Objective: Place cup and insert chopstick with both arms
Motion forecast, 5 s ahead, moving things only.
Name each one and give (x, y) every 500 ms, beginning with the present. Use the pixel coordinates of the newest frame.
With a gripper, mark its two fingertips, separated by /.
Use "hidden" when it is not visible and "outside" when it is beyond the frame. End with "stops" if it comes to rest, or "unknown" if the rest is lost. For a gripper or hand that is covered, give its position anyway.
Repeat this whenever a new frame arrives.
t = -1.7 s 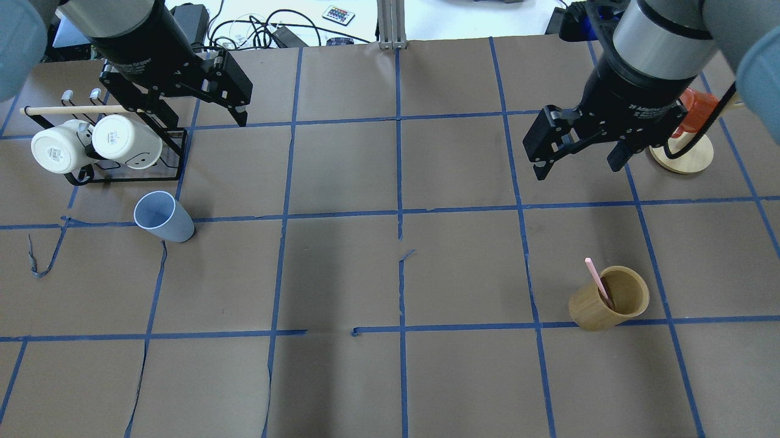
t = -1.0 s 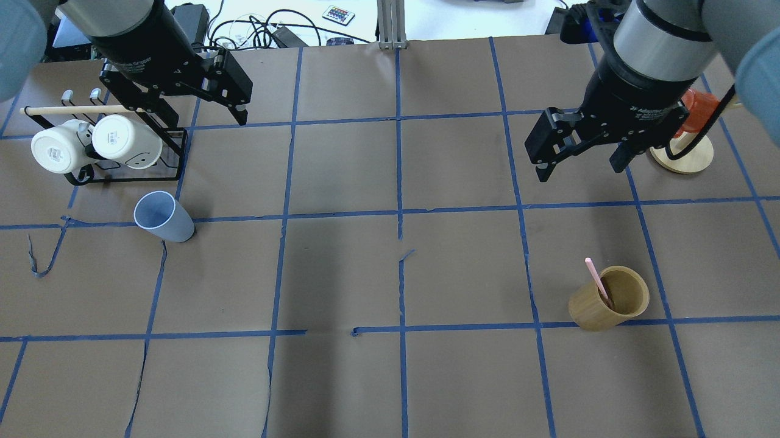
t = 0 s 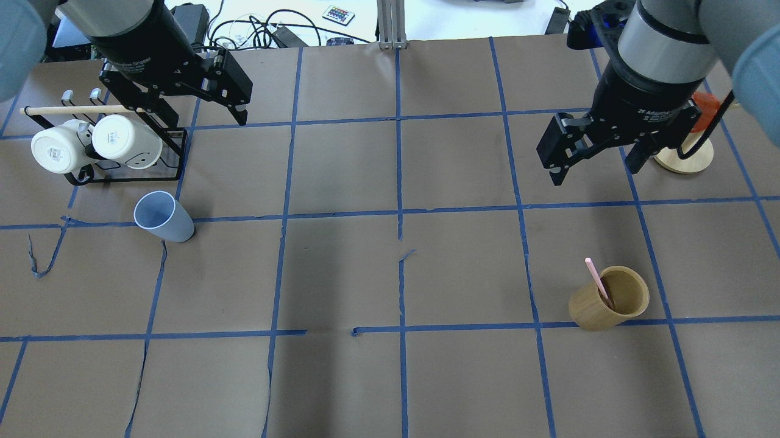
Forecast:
light blue cup: (165, 217) (165, 217) (165, 217) (165, 217) (165, 217) (165, 217) (165, 217) (164, 219) (177, 211) (222, 201) (297, 188)
pink chopstick: (601, 287) (601, 287) (601, 287) (601, 287) (601, 287) (601, 287) (601, 287) (601, 285) (602, 278) (603, 265) (604, 247)
robot's left gripper: (179, 124)/(242, 120) (179, 125)/(242, 121) (158, 127)/(219, 126) (77, 157)/(134, 149) (94, 205)/(143, 197) (102, 217)/(149, 210) (115, 221)/(156, 215) (138, 224)/(151, 222) (149, 216)/(151, 216) (194, 202)/(197, 202) (275, 192)/(278, 191)
robot's right gripper: (555, 179)/(624, 169) (548, 176)/(617, 169) (541, 174)/(609, 190) (585, 196)/(646, 228) (578, 214)/(628, 254) (571, 239)/(611, 271) (575, 250)/(602, 272) (573, 257)/(593, 274) (576, 261)/(586, 269) (575, 254)/(583, 261) (575, 224)/(582, 231)

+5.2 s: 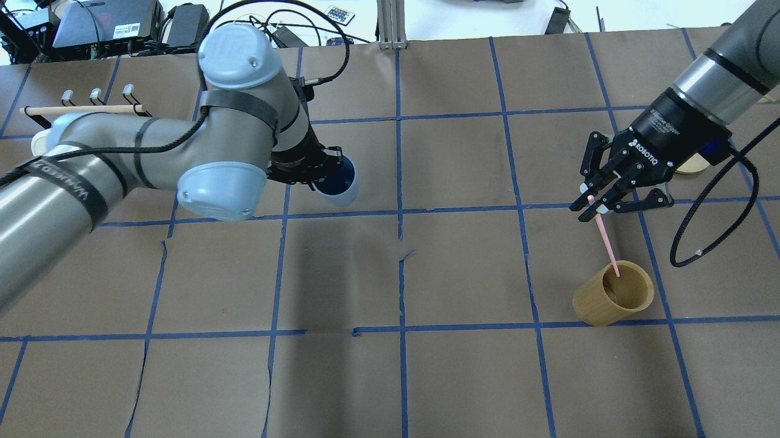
light blue cup: (335, 180) (396, 181) (403, 189) stops
pink chopstick: (604, 237) (609, 265) (642, 291) (653, 299) stops
robot's left gripper: (312, 186)/(315, 185) (379, 185)/(381, 184) (386, 192)/(388, 191) (385, 195)/(387, 194) (385, 198)/(387, 198) (377, 190)/(390, 188) (333, 158)/(380, 150) (293, 139)/(348, 132) (240, 129)/(299, 123) (198, 137)/(260, 133) (187, 136)/(250, 133)
robot's right gripper: (575, 212)/(581, 220) (585, 178)/(593, 187) (580, 157)/(587, 166) (621, 199)/(645, 216) (625, 202)/(673, 231) (642, 226)/(714, 251) (661, 254)/(734, 261) (662, 280)/(724, 273) (665, 306)/(723, 296) (683, 321)/(710, 317) (684, 329)/(711, 325)

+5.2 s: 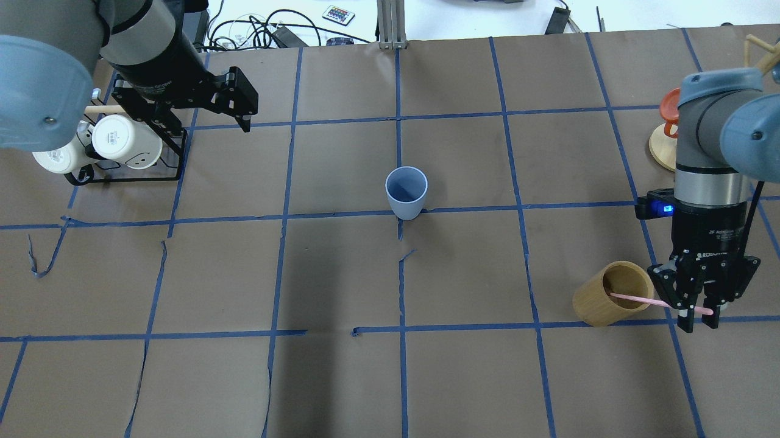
pink chopstick: (652, 302) (662, 295) (661, 291) (661, 279) (675, 249) (593, 193) (503, 137) (447, 107) (426, 113) (414, 140) (412, 176)
tan bamboo holder: (613, 293) (636, 276) (634, 274) stops
robot's left gripper: (183, 131)/(245, 127) (176, 122)/(239, 118) (159, 119)/(222, 114) (154, 118)/(216, 112) (155, 119)/(218, 114) (156, 120)/(218, 114) (157, 123)/(220, 118) (157, 125)/(220, 120) (158, 126)/(221, 121) (168, 127)/(230, 121) (171, 130)/(233, 124)
robot's right gripper: (685, 329)/(711, 325) (694, 328)/(701, 327) (690, 324)/(696, 323) (691, 310)/(698, 310) (719, 283)/(727, 283) (649, 226)/(657, 230) (491, 149)/(496, 156) (427, 91)/(430, 98) (414, 87)/(416, 93) (402, 114)/(403, 120) (396, 118)/(399, 133)

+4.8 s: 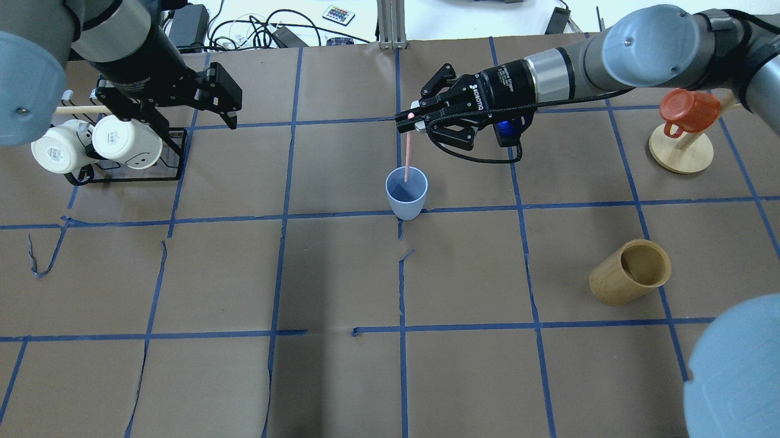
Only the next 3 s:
pink chopstick: (408, 155) (416, 198) stops
robot's right gripper: (397, 120)/(398, 127) (397, 102)/(407, 141) (427, 93)/(453, 145) (501, 124)/(552, 163) (568, 129)/(636, 137) (590, 128)/(660, 123) (578, 146)/(649, 142)

